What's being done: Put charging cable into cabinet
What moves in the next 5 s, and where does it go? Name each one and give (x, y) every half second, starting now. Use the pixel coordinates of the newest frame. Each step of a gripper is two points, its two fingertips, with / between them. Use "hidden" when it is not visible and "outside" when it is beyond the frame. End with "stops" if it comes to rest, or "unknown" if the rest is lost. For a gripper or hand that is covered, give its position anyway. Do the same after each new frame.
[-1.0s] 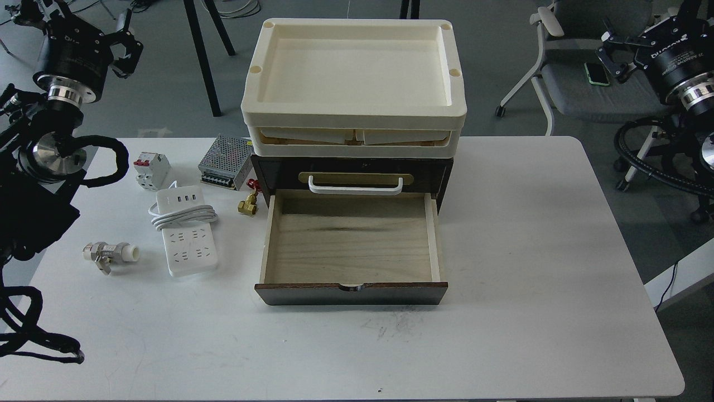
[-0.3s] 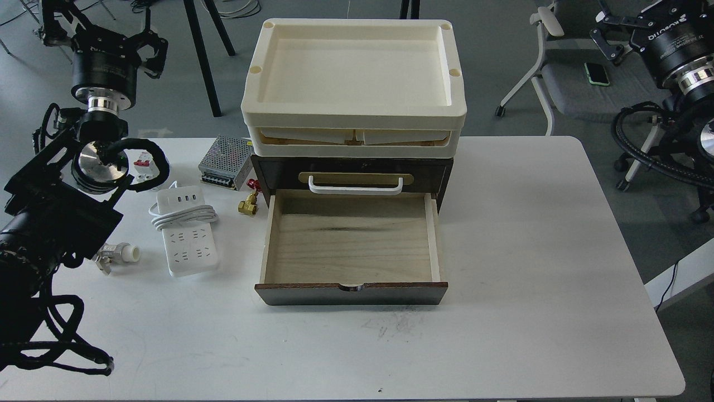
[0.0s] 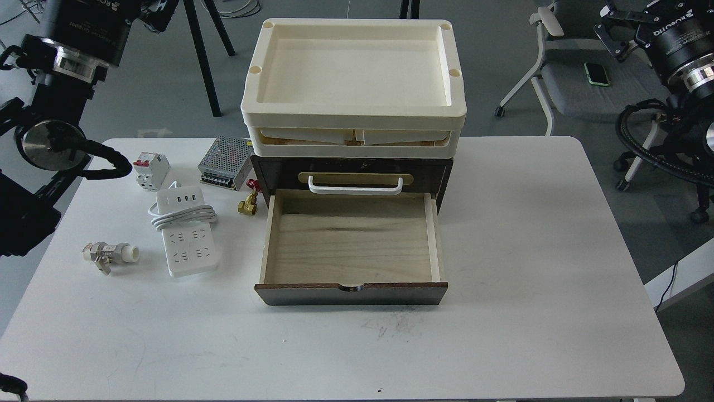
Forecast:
white power strip with coiled cable: (186, 229) (186, 229) (186, 229) (186, 229) (186, 229) (186, 229) (190, 232) (188, 198) (164, 170) (290, 207) (330, 228)
robot's left gripper: outside (175, 125)/(150, 127) (181, 191)/(146, 171) (212, 216)/(183, 194) (209, 218)/(188, 200) (205, 218)/(188, 203) (195, 218)/(195, 218) (194, 188)/(194, 188) (133, 142)/(133, 142) (273, 183)/(273, 183) (322, 208)/(322, 208)
robot's right gripper: outside outside/(609, 39) (705, 7)/(632, 47) (703, 8)/(631, 48) (703, 10)/(631, 50) (704, 11)/(632, 50) (704, 12)/(632, 51) (706, 12)/(633, 51) outside/(641, 50) stops

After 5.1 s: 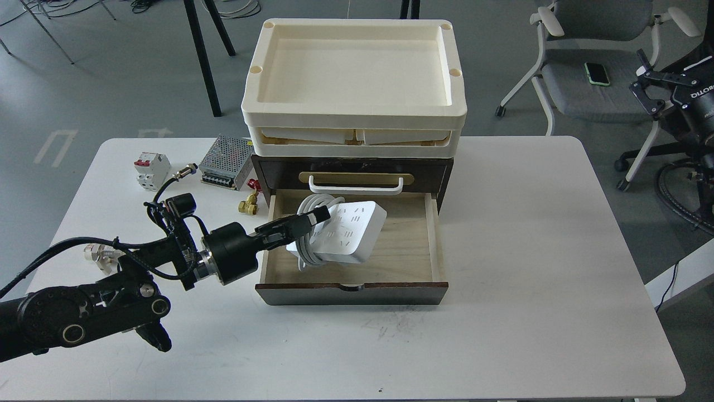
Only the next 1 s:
robot's left gripper: (321, 212)/(321, 212) (318, 217)/(318, 217) (329, 228)/(309, 234)

